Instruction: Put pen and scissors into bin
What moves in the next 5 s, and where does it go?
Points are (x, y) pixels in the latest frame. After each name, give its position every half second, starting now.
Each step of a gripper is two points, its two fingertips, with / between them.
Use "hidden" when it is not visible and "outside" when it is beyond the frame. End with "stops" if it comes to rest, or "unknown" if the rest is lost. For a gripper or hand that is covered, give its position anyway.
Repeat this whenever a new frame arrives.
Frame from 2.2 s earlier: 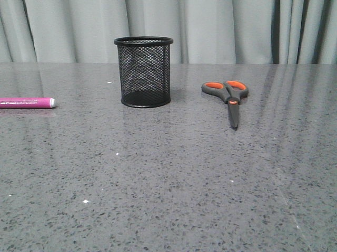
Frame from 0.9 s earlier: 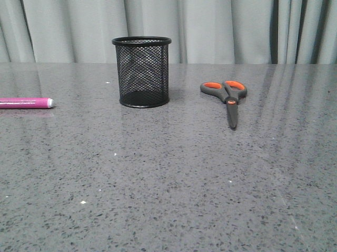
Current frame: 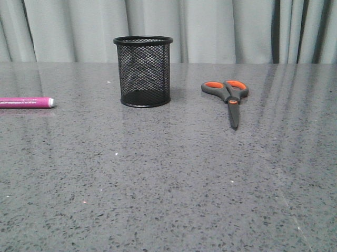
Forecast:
pink pen: (16, 103) (16, 103) (16, 103) (16, 103) (16, 103) (16, 103) (16, 103) (17, 103) (23, 90) (47, 43) (83, 4)
robot's left gripper: outside outside outside outside outside (20, 70)/(17, 81) (38, 108)/(31, 120) (41, 114)/(35, 125) (41, 118)/(39, 121) (76, 45)/(76, 46) outside

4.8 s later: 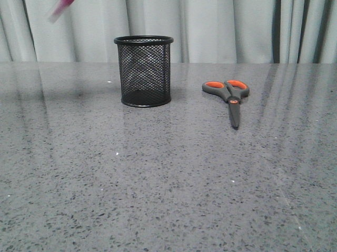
pink pen: (72, 0) (100, 9) (128, 18) (157, 27) (154, 39) (152, 51) (150, 60) stops
robot's left gripper: outside outside (173, 11)/(175, 10) (172, 31)/(174, 31) (170, 42)/(172, 42) (157, 12)/(162, 8) outside outside outside stops
robot's right gripper: outside outside outside outside outside outside outside outside (296, 1)/(319, 9) (241, 50)/(264, 50) (225, 86)/(251, 84)

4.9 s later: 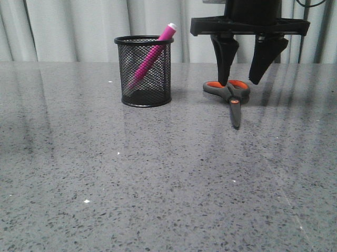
grey and orange scissors: (230, 98) (230, 98) (230, 98) (230, 98) (232, 97) (245, 45) (229, 0) hidden (144, 1) (139, 19) (140, 25)
robot's right gripper: (226, 82)/(252, 81) (219, 94)/(244, 93) (221, 97)/(246, 95) (219, 100)/(245, 98) (222, 98)/(236, 98) (243, 47)/(256, 45) outside outside outside (130, 7)/(143, 8) (128, 11)/(141, 11)

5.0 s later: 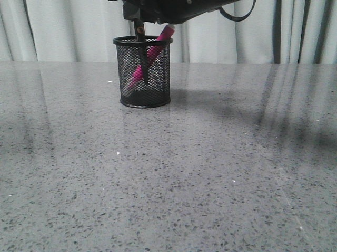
grey and orange scissors: (140, 25) (140, 25) (141, 33) (141, 41) (141, 41) (135, 44) stops
robot's right gripper: (128, 11)/(141, 11) (127, 11)/(140, 10) (131, 27)/(143, 26) (133, 31)/(144, 29) (133, 32)/(145, 30) (128, 34)/(150, 30) (122, 6)/(146, 4) outside outside stops

